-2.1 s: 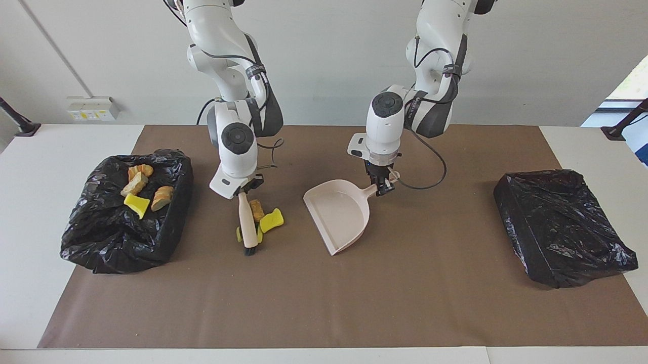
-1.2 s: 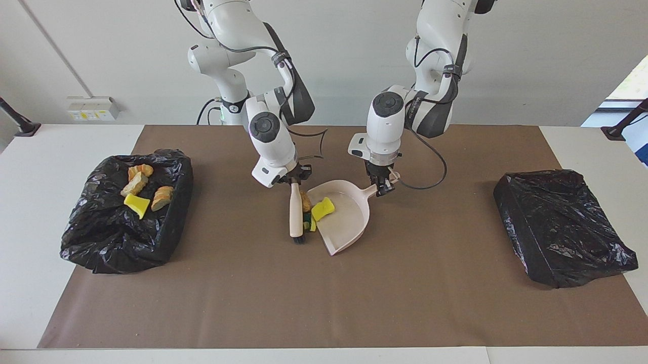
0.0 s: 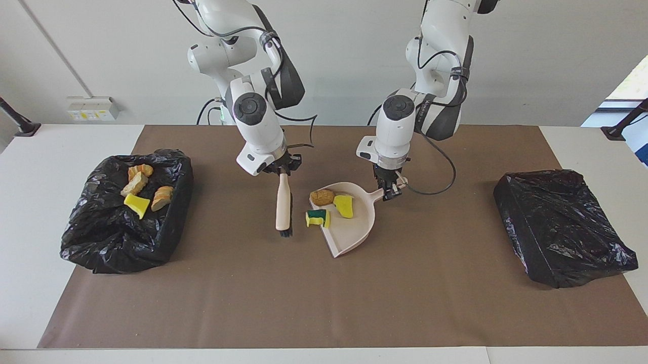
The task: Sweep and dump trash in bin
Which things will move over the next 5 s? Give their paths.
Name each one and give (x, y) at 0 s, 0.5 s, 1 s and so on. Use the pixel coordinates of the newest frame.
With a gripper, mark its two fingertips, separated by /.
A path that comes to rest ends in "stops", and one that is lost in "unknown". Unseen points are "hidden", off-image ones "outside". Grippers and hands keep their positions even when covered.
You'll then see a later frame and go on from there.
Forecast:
beige hand brush: (283, 203) (303, 202) (319, 195) (308, 181) (307, 165) (315, 160) (321, 155) (322, 152) stops
pink dustpan: (346, 214) (348, 215) (351, 216) (368, 220) (424, 219) (511, 203) (588, 191) (605, 200) (608, 196) (615, 185) (620, 175)
brown bread roll: (322, 197) (333, 197) (344, 196) (362, 200) (414, 198) (492, 183) (560, 172) (567, 183) (562, 187) (556, 200) (554, 205)
yellow sponge: (343, 205) (352, 209) (362, 212) (380, 216) (436, 214) (521, 197) (595, 185) (608, 193) (599, 193) (579, 193) (573, 201)
green and yellow sponge: (318, 217) (330, 217) (342, 217) (358, 221) (412, 219) (496, 203) (570, 192) (582, 204) (578, 207) (572, 214) (570, 220)
robot's left gripper: (381, 193)/(385, 200) (384, 194)/(388, 201) (384, 194)/(388, 201) (395, 198)/(399, 205) (464, 200)/(470, 207) (575, 171)/(584, 178) (629, 157)/(641, 163) outside outside outside outside
robot's right gripper: (282, 174)/(290, 173) (302, 177)/(309, 176) (319, 169)/(326, 168) (302, 157)/(309, 156) (310, 134)/(317, 134) (322, 133)/(329, 133) (320, 134)/(326, 135) (319, 133)/(325, 134) (313, 134)/(333, 135) (300, 134)/(327, 136) (252, 143)/(281, 144)

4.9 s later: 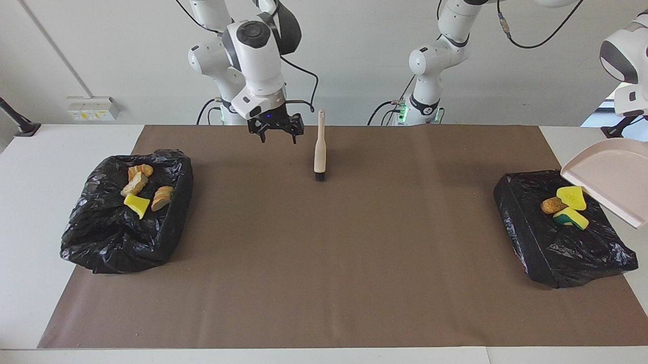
pink dustpan: (620, 177) (618, 172) (579, 187) (507, 221) (431, 248) (372, 250) (333, 247) (319, 244) stops
yellow sponge: (571, 197) (576, 209) hidden (576, 209) stops
robot's left gripper: outside outside (616, 139)/(629, 145) (514, 176)/(526, 180) (429, 206)/(440, 208) (362, 207)/(372, 207) (326, 206)/(336, 206) (313, 205)/(323, 205) (316, 209)/(344, 210) (395, 194)/(428, 197) (450, 157)/(487, 158)
robot's right gripper: (267, 141)/(296, 142) (207, 153)/(237, 151) (157, 159)/(190, 156) (134, 151)/(172, 148) (137, 126)/(175, 123) (138, 125)/(178, 124) (138, 124)/(177, 122) (138, 123)/(178, 121) (135, 118)/(175, 115) stops

